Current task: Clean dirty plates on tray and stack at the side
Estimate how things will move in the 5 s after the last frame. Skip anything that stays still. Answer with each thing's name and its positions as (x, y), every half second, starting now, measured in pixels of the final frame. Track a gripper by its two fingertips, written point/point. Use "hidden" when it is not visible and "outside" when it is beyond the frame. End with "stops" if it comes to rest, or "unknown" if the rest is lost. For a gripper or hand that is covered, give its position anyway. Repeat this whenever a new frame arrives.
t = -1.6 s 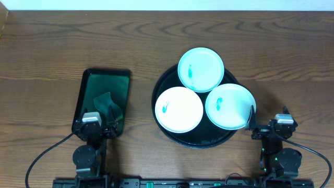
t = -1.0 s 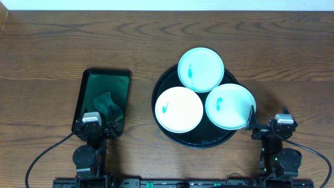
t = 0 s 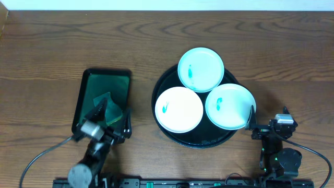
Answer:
green and yellow sponge: (108, 108) (108, 108) (108, 108) (108, 109) (107, 111) (114, 108) (120, 104) (127, 101) (171, 109) (174, 109) (173, 107)
robot's left gripper: (109, 98)/(132, 110) (93, 82)/(116, 82) (89, 97)/(108, 82) (101, 109)/(118, 94) (110, 110)/(115, 105) (102, 99)/(104, 98) (99, 99)/(101, 98) (136, 99)/(138, 98) (178, 109)/(180, 109) (175, 109)/(185, 106) (161, 102)/(176, 97)
robot's right gripper: (253, 106)/(282, 107) (253, 106)/(282, 107) (253, 106)/(282, 107) (253, 106)/(282, 107) (253, 106)/(282, 107) (253, 106)/(282, 107) (253, 106)/(282, 107) (247, 108)/(277, 98) (233, 90)/(257, 82) (206, 88)/(222, 85) (201, 85)/(215, 84)

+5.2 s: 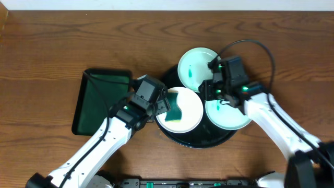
green and yellow sponge: (173, 107) (173, 107) (173, 107) (175, 106) (177, 103) (167, 100) (166, 100) (165, 103) (165, 100) (165, 106) (141, 101)
white plate: (179, 110) (179, 110) (179, 110) (179, 110) (179, 109) (177, 108) (176, 107) (174, 108) (174, 108) (174, 109) (156, 107)
mint plate with one streak: (201, 70) (201, 70) (201, 70) (201, 70) (202, 70) (205, 71) (206, 72) (204, 72) (203, 73) (204, 74) (192, 76)
mint plate with two spots: (231, 107) (231, 107) (231, 107) (231, 107) (230, 107) (228, 112) (227, 114) (225, 114) (223, 116) (223, 117) (206, 121)
round black tray: (198, 104) (198, 104) (198, 104) (198, 104) (198, 104) (198, 105) (197, 105) (195, 105) (193, 106) (193, 106) (178, 107)
robot's left gripper: (156, 102)/(172, 97) (156, 106)/(171, 102) (166, 103)/(178, 100) (175, 104)/(178, 104) (185, 105)/(186, 105) (162, 104)/(163, 104) (172, 92)/(174, 91) (161, 101)/(163, 101) (160, 92)/(162, 92) (171, 106)/(172, 105) (135, 92)/(137, 92)
robot's right gripper: (199, 89)/(206, 88) (195, 101)/(201, 100) (197, 102)/(198, 102) (197, 102)/(198, 102) (198, 102)/(198, 102) (196, 103)/(196, 103) (196, 103)/(196, 103) (196, 103)/(196, 103) (195, 103)/(195, 103) (195, 103)/(195, 103) (195, 92)/(195, 92)

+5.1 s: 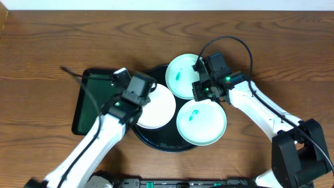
green and yellow sponge: (135, 100) (123, 96) (110, 100) (107, 101) (100, 102) (90, 104) stops
white plate: (152, 106) (152, 106) (152, 106) (158, 99) (163, 89) (158, 79) (165, 75) (216, 63) (254, 64) (251, 72) (251, 72)
robot's left gripper: (136, 89)/(138, 88) (119, 88)/(120, 88) (101, 92)/(103, 91) (100, 94)/(101, 93) (93, 95)/(95, 94) (79, 98)/(80, 97) stops
robot's right gripper: (194, 92)/(195, 91) (170, 97)/(177, 94) (169, 104)/(175, 102) (175, 101)/(175, 101) (186, 78)/(186, 78) (162, 64)/(162, 64) (173, 68)/(173, 68) (245, 55)/(245, 55) (276, 70)/(276, 70) (257, 62)/(265, 68) (201, 71)/(213, 73)

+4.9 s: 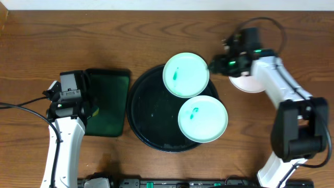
green and yellow sponge: (90, 104) (90, 104) (91, 104) (106, 100) (134, 99) (152, 100) (156, 100) (157, 101) (150, 100) (156, 100) (144, 98)
mint plate with one streak: (186, 75) (186, 75) (183, 75) (168, 83) (157, 95) (156, 99) stops
robot's left gripper: (81, 99)/(82, 98) (81, 99)/(82, 98) (81, 99)/(82, 98) (96, 90)/(97, 89) (134, 92)/(136, 92) (153, 92)/(161, 90) (155, 91)/(163, 89) (159, 95)/(160, 95) (140, 95)/(141, 95) (159, 93)/(160, 93) (138, 96)/(139, 96)
robot's right gripper: (208, 67)/(220, 70) (201, 78)/(214, 80) (202, 82)/(206, 83) (187, 79)/(187, 79) (176, 95)/(176, 95) stops

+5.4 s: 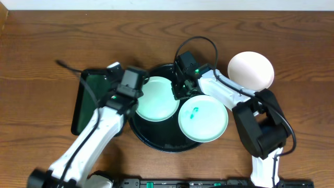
green and yellow sponge: (130, 95) (117, 93) (101, 100) (95, 103) (95, 103) (95, 103) (95, 103) (95, 103) (95, 103) (98, 102) (113, 98)
mint plate with one streak: (157, 99) (164, 85) (167, 73) (184, 63) (217, 59) (258, 67) (250, 71) stops
mint plate with two spots: (203, 119) (203, 119) (203, 119) (203, 119) (203, 119) (203, 119) (203, 119) (203, 119) (203, 119) (193, 110) (183, 103)
robot's left gripper: (127, 82)/(128, 81) (98, 85)/(99, 84) (88, 95)/(89, 94) (89, 95)/(90, 94) (89, 95)/(90, 94) (89, 95)/(90, 94) (89, 95)/(90, 94) (89, 95)/(90, 94) (89, 95)/(90, 94) (89, 95)/(90, 94) (108, 85)/(109, 84)
robot's right gripper: (177, 93)/(177, 93) (181, 60)/(181, 60) (167, 51)/(167, 51) (174, 65)/(174, 65) (246, 46)/(246, 46) (284, 70)/(285, 70) (256, 68)/(266, 74) (231, 92)/(257, 99) (216, 119)/(231, 122) (220, 121)/(220, 121) (203, 98)/(203, 98)

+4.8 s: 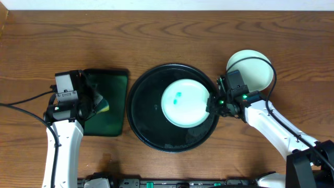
green and yellow sponge: (99, 100) (135, 95) (172, 104) (166, 103) (169, 101) (168, 99) (142, 95) (114, 92) (101, 101) (95, 105) (95, 105)
mint plate with two spots: (186, 103) (177, 102) (173, 106) (173, 106) (172, 106) (172, 107) (175, 102) (180, 85) (174, 66) (179, 62) (228, 53)
robot's left gripper: (95, 92)/(96, 91) (138, 88)/(139, 88) (176, 100)/(178, 100) (166, 97)/(168, 97) (162, 84)/(163, 83) (170, 94)/(171, 94) (137, 83)/(138, 83) (105, 84)/(106, 83) (89, 97)/(90, 96) stops
robot's right gripper: (208, 106)/(208, 106) (198, 104)/(198, 104) (194, 106)/(194, 106) (194, 106)/(194, 106) (193, 107)/(193, 107) (193, 106)/(193, 106) (196, 100)/(196, 100) (200, 74)/(200, 74) (175, 47)/(175, 47) (185, 60)/(185, 60) (258, 42)/(258, 42)

